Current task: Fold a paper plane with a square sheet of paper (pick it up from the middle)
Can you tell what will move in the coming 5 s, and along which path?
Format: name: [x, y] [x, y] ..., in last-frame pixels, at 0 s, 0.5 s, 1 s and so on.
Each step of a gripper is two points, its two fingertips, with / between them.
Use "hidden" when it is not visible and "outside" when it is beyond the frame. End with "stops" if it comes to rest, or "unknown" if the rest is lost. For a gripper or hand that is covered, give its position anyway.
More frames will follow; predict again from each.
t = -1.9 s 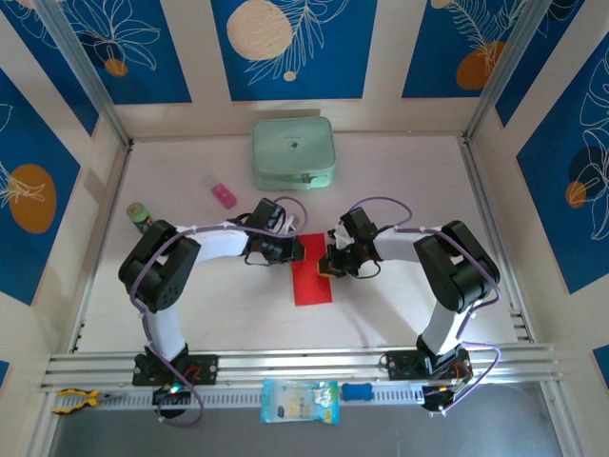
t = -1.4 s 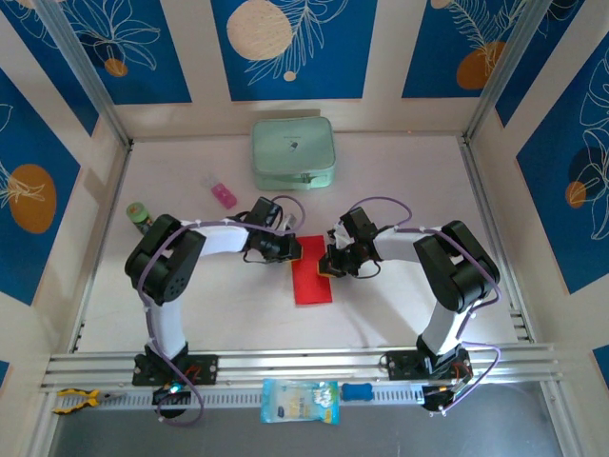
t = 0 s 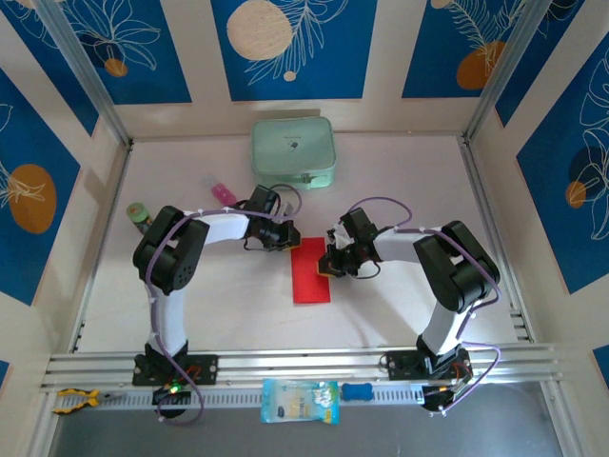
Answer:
robot's left gripper: [297, 245]/[299, 244] [295, 240]/[296, 240] [291, 237]/[292, 236] [284, 232]/[286, 231] [296, 237]/[298, 236] [297, 264]/[299, 264] [297, 264]/[300, 263] [298, 273]/[300, 272] [299, 275]/[302, 274] [297, 294]/[299, 294] [300, 280]/[303, 280]

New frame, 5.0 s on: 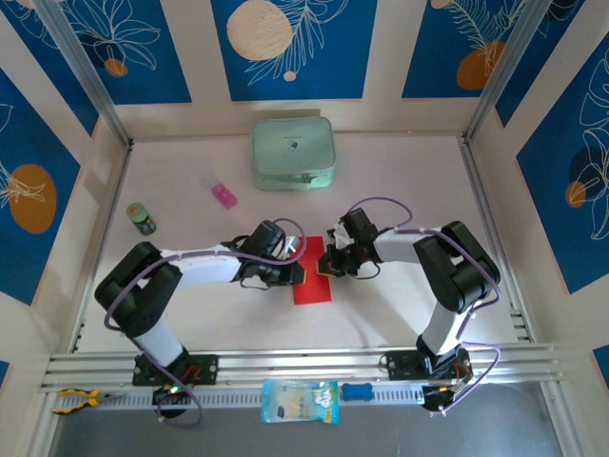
robot's left gripper: [300, 280]/[303, 280] [296, 286]/[299, 286] [303, 297]/[305, 297] [293, 274]/[298, 273] [302, 245]/[305, 244] [305, 247]/[307, 246] [304, 249]/[306, 248] [304, 249]/[307, 248] [305, 249]/[308, 248] [304, 246]/[310, 244] [286, 250]/[297, 247]
robot's right gripper: [320, 273]/[320, 273] [320, 273]/[321, 273] [321, 272]/[321, 272] [323, 273]/[328, 274] [346, 273]/[354, 276] [337, 279]/[346, 284] [328, 289]/[339, 297] [321, 283]/[331, 291] [317, 275]/[325, 282] [320, 272]/[321, 273] [325, 270]/[325, 270]

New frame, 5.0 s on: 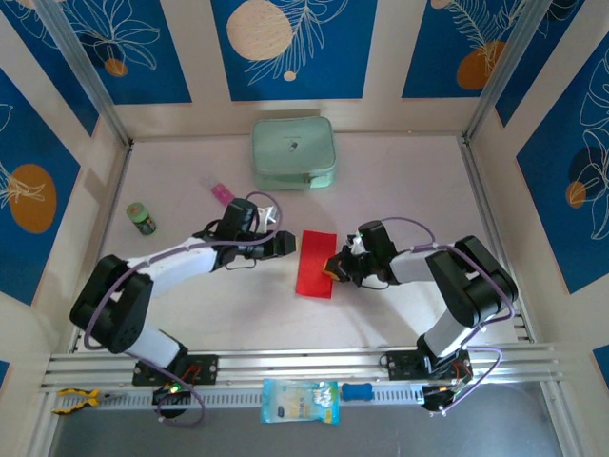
robot's left gripper: [286, 249]/[297, 247] [294, 260]/[306, 261] [315, 283]/[329, 297] [311, 279]/[326, 303] [316, 278]/[328, 297] [319, 283]/[325, 293] [323, 289]/[324, 289] [322, 287]/[322, 287] [315, 282]/[315, 282] stops
robot's right gripper: [325, 269]/[325, 270] [323, 260]/[326, 264] [323, 260]/[325, 262] [323, 260]/[325, 263] [323, 262]/[325, 264] [324, 262]/[326, 264] [329, 258]/[334, 263] [346, 255]/[351, 260] [334, 278]/[334, 278] [327, 278]/[327, 278] [325, 277]/[326, 277]

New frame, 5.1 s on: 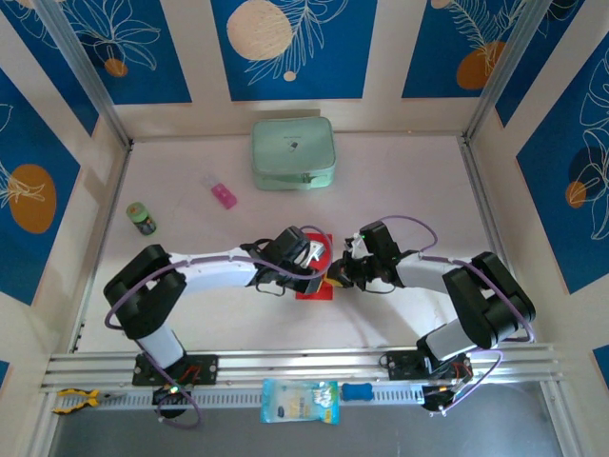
robot's left gripper: [315, 284]/[317, 285] [315, 280]/[317, 281] [319, 277]/[320, 277] [318, 276]/[318, 276] [319, 276]/[320, 276] [320, 276]/[320, 276] [316, 271]/[316, 271] [310, 273]/[310, 273] stops
robot's right gripper: [325, 277]/[326, 277] [327, 276]/[327, 276] [325, 275]/[325, 275] [326, 282]/[326, 283] [334, 287]/[335, 287] stops

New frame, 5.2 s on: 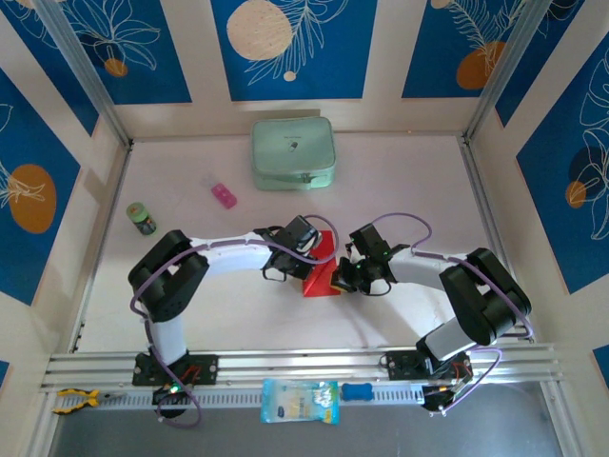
robot's right gripper: [334, 285]/[334, 285] [334, 285]/[334, 285] [334, 285]/[334, 285] [334, 285]/[334, 285] [334, 285]/[334, 285] [334, 285]/[334, 285] [334, 285]/[334, 285] [334, 285]/[334, 285] [334, 285]/[334, 285] [334, 285]/[334, 285] [336, 268]/[336, 268]

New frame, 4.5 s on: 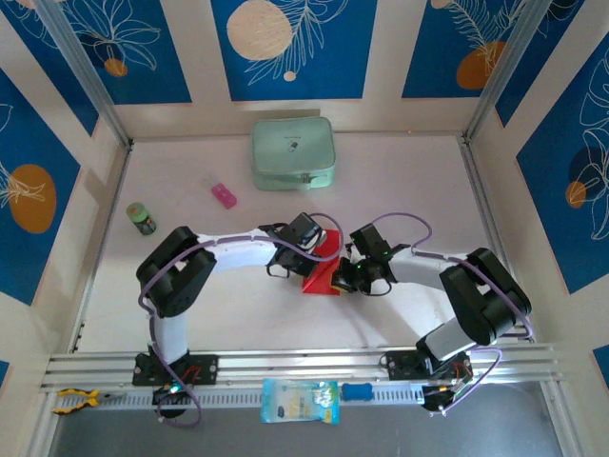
robot's right gripper: [334, 285]/[334, 285] [336, 267]/[336, 267] [322, 260]/[323, 260] [321, 262]/[321, 262] [328, 271]/[328, 271] [332, 263]/[332, 263] [339, 257]/[339, 258] [342, 254]/[342, 254] [328, 262]/[328, 262] [330, 270]/[331, 270] [325, 273]/[325, 273]

